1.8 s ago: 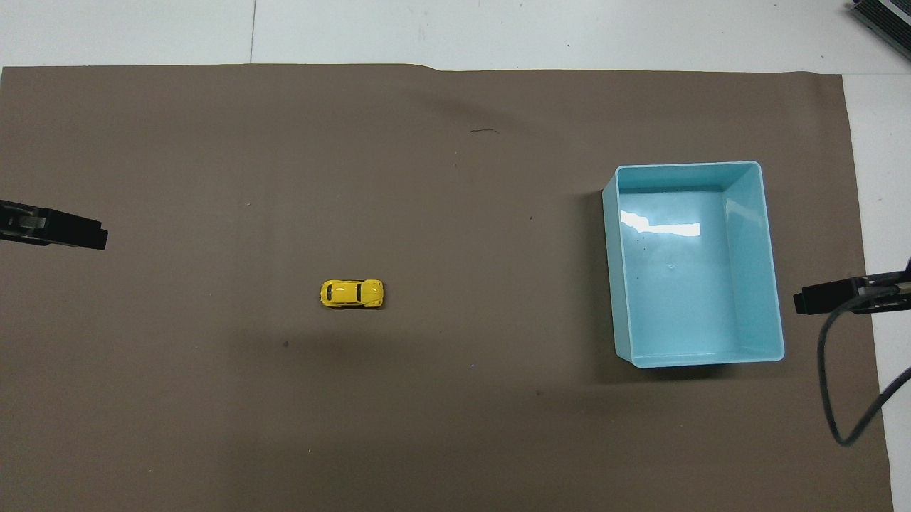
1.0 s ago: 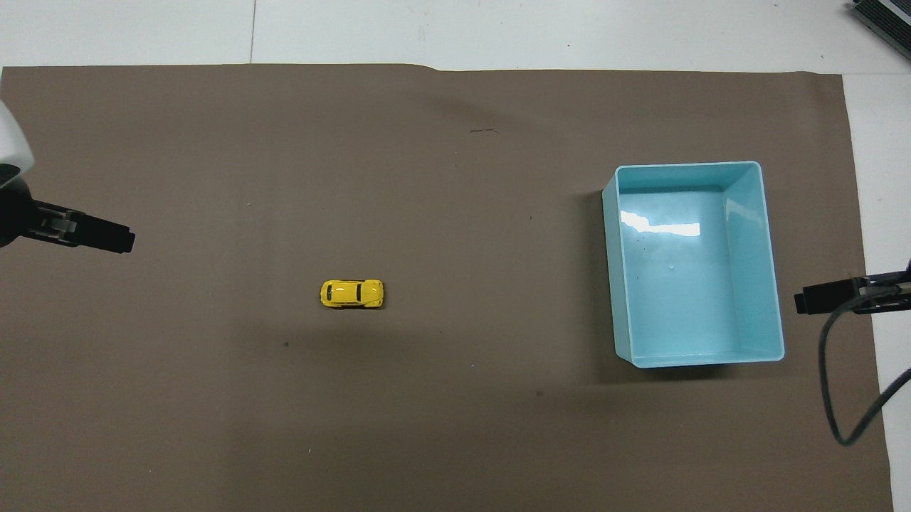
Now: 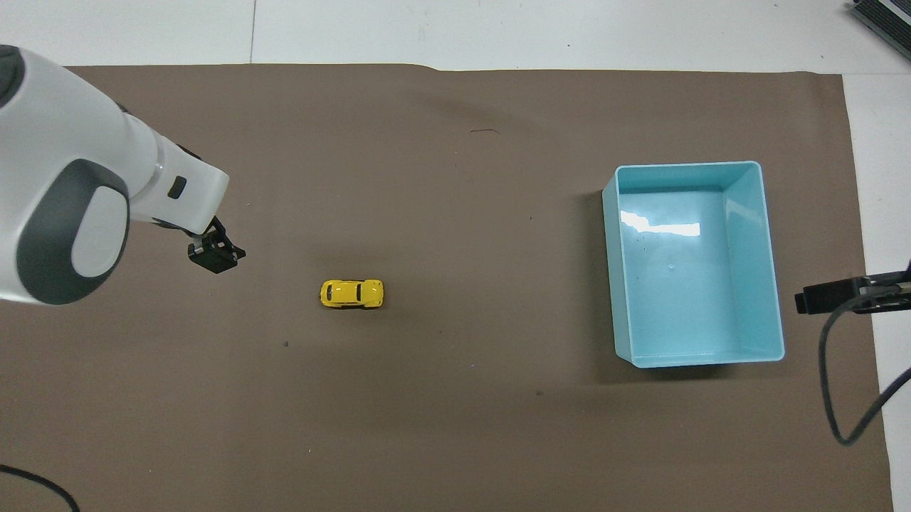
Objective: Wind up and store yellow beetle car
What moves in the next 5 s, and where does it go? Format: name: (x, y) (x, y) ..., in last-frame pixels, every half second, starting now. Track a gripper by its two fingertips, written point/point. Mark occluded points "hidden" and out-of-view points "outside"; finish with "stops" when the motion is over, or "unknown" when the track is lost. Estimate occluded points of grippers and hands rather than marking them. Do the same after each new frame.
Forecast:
yellow beetle toy car: (352, 293) (352, 293) hidden hidden (353, 291) (330, 287) (289, 283) (266, 279) (291, 281) (456, 291) (571, 300)
robot's left gripper: (236, 252)/(216, 195) (323, 269)/(316, 218) (361, 307)/(358, 258) (358, 307)/(357, 263) (361, 300)/(361, 277) (336, 296)/(336, 273) (292, 291)/(294, 268) (265, 287)/(267, 264) (260, 292)/(263, 255) (243, 268)/(211, 222) (215, 223)/(152, 207)

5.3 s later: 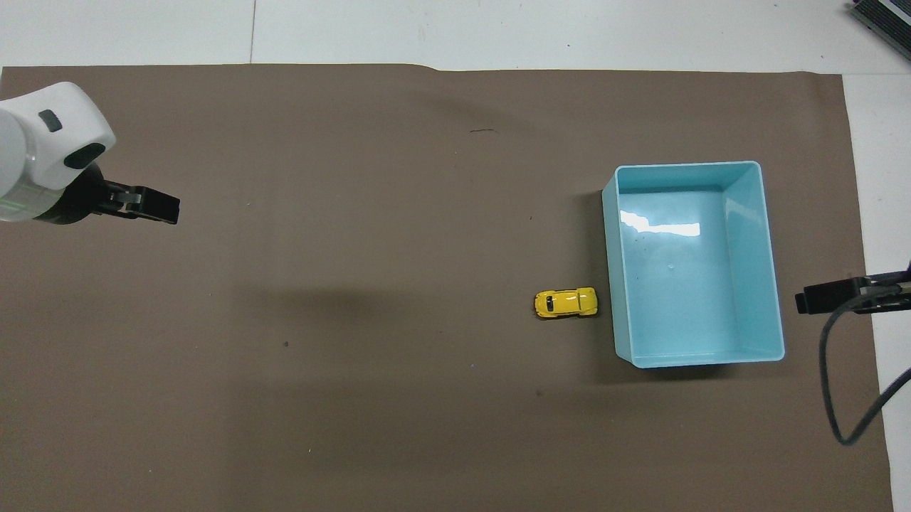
yellow beetle toy car: (567, 303) (567, 303) (567, 303) (567, 303) (567, 303) (567, 303) (567, 303) (567, 303) (567, 303) (565, 298) (560, 277)
robot's left gripper: (171, 214)/(101, 205) (115, 228)/(37, 224) (109, 238)/(28, 233) stops
robot's right gripper: (880, 297)/(804, 303) (891, 291)/(813, 297) (903, 299)/(824, 305) (897, 302)/(832, 347) (800, 271)/(776, 340) (669, 260)/(658, 325) (604, 252)/(596, 307) (577, 265)/(572, 317) (569, 274)/(564, 324) (567, 292)/(565, 317) (558, 261)/(554, 286)

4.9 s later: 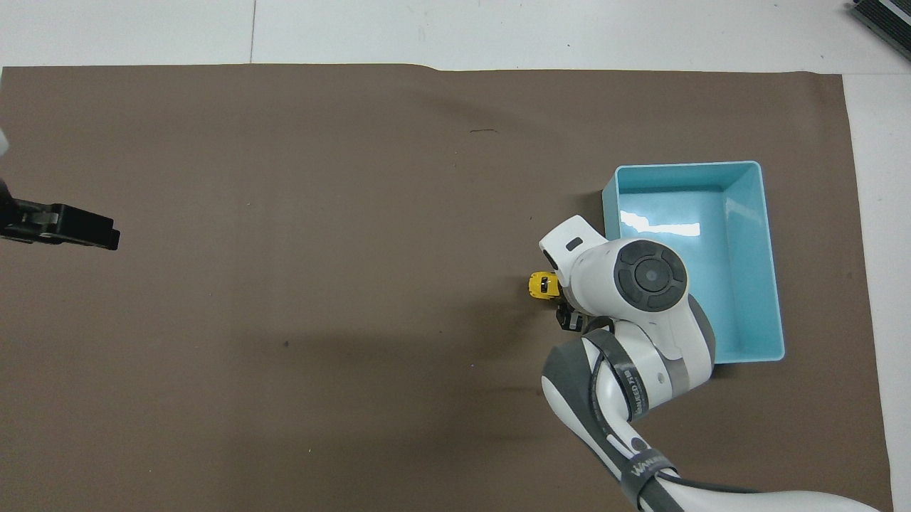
yellow beetle toy car: (561, 284) (561, 256) (671, 248) (708, 271) (691, 284) (680, 291) stops
robot's right gripper: (563, 273)/(560, 298) (564, 244)/(559, 271) (682, 234)/(680, 262) (711, 258)/(711, 285) (688, 274)/(688, 299) (681, 275)/(681, 304) (695, 243)/(695, 296) (729, 204)/(717, 263) (792, 229)/(737, 268) (803, 260)/(737, 259) (783, 252)/(720, 249)

